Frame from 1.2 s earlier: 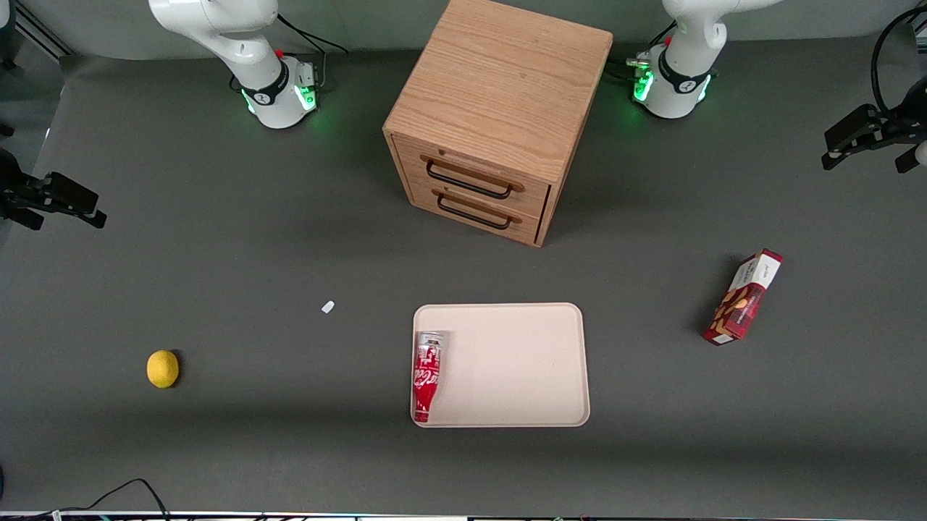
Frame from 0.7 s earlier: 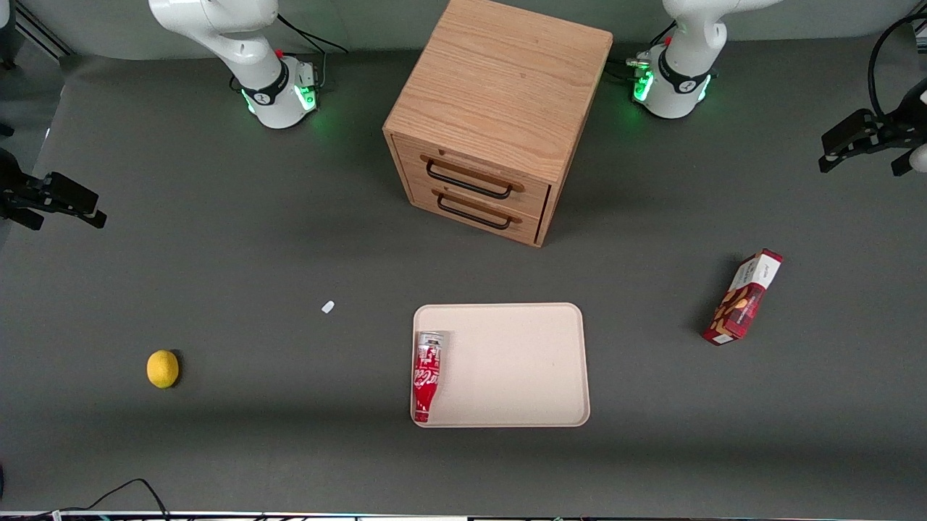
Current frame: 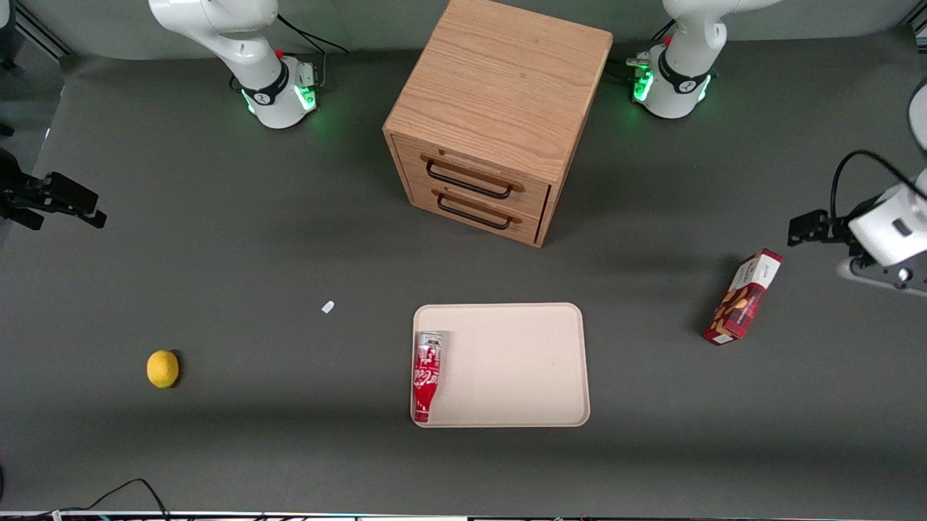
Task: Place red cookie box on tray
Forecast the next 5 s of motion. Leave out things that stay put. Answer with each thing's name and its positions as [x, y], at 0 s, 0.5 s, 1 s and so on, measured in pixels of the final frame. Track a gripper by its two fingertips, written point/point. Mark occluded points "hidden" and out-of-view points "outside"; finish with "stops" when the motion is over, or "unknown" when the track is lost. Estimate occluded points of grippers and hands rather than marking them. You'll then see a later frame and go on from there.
red cookie box: [743, 297] [743, 297] [743, 297] [743, 297] [745, 297] [770, 296] [792, 291] [738, 295] [658, 323] [597, 345] [575, 352]
gripper: [792, 244]/[848, 256] [753, 286]/[800, 299] [731, 291]/[773, 307] [726, 291]/[761, 306] [738, 298]/[745, 301] [767, 299]/[773, 302] [805, 292]/[812, 294] [723, 299]/[731, 299] [651, 329]/[658, 329] [589, 353]/[595, 353] [570, 353]/[576, 352]

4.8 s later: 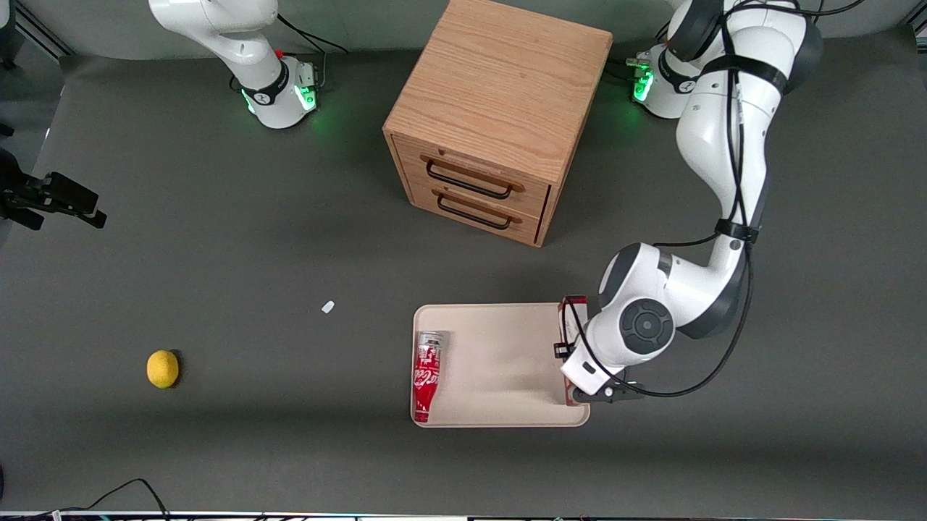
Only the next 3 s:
gripper: [574, 354]/[580, 354] [568, 357]/[574, 357] [563, 362]/[585, 362] [555, 366]/[599, 365] [652, 359]/[702, 353] [772, 289]/[831, 286] [815, 203]/[881, 202]

